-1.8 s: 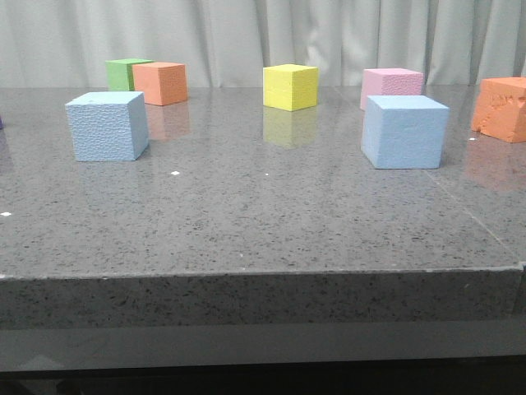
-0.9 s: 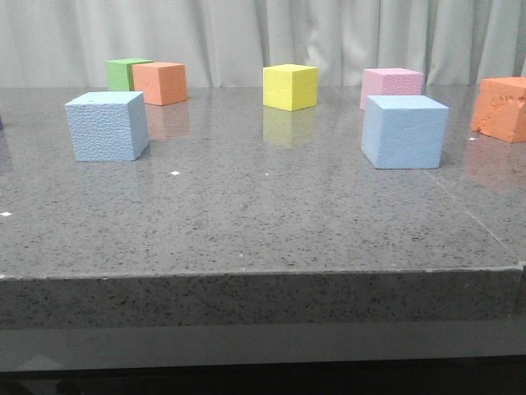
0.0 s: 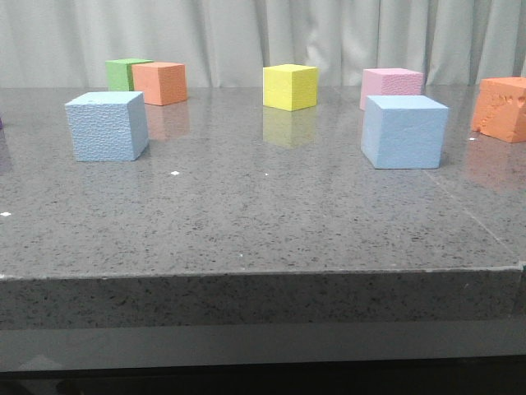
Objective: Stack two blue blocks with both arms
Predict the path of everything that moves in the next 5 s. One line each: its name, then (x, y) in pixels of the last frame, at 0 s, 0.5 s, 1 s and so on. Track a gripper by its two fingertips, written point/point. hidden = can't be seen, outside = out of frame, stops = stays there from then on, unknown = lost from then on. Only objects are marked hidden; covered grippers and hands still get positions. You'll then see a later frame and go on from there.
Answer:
robot's right gripper: outside outside outside outside outside outside outside (397, 0)/(476, 12) (385, 62)/(457, 65) (374, 80)/(442, 86) (371, 109)/(436, 113)

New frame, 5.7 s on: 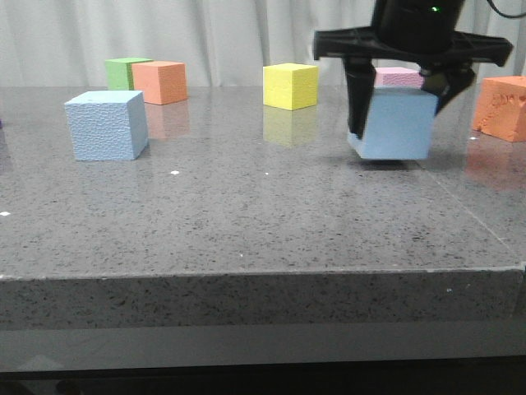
light blue foam block: (393, 123) (326, 128) (287, 131) stops
robot's right gripper: (359, 119)/(409, 123) (276, 103)/(325, 105) (255, 126)/(306, 128) (239, 68)/(300, 73) outside outside outside outside outside outside outside

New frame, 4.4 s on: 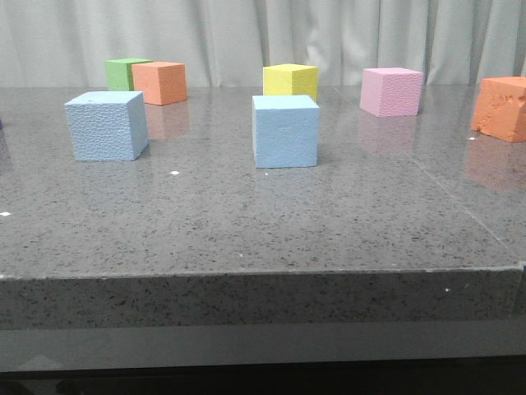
light blue foam block: (108, 126) (108, 126) (108, 126) (108, 126) (110, 123) (150, 56) (195, 42) (243, 54) (289, 65) (287, 71) (287, 71)
robot's left gripper: outside outside (25, 33)/(86, 34) (78, 90)/(133, 88) (92, 135)/(136, 134) (124, 81)/(159, 85) (260, 11)/(273, 29) (292, 47)/(298, 71) (293, 66)/(299, 90) (296, 64)/(304, 95) (291, 2)/(302, 32)

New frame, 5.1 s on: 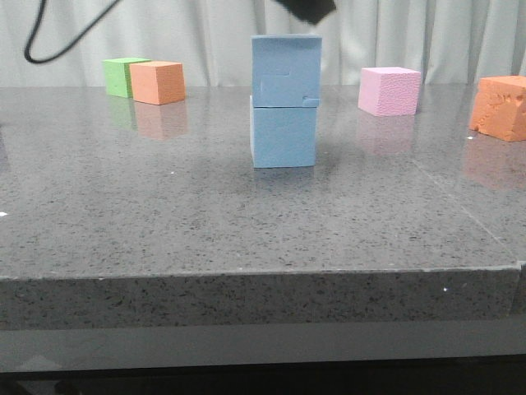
robot's left gripper: outside/(300, 4) outside outside outside outside outside outside outside outside outside outside

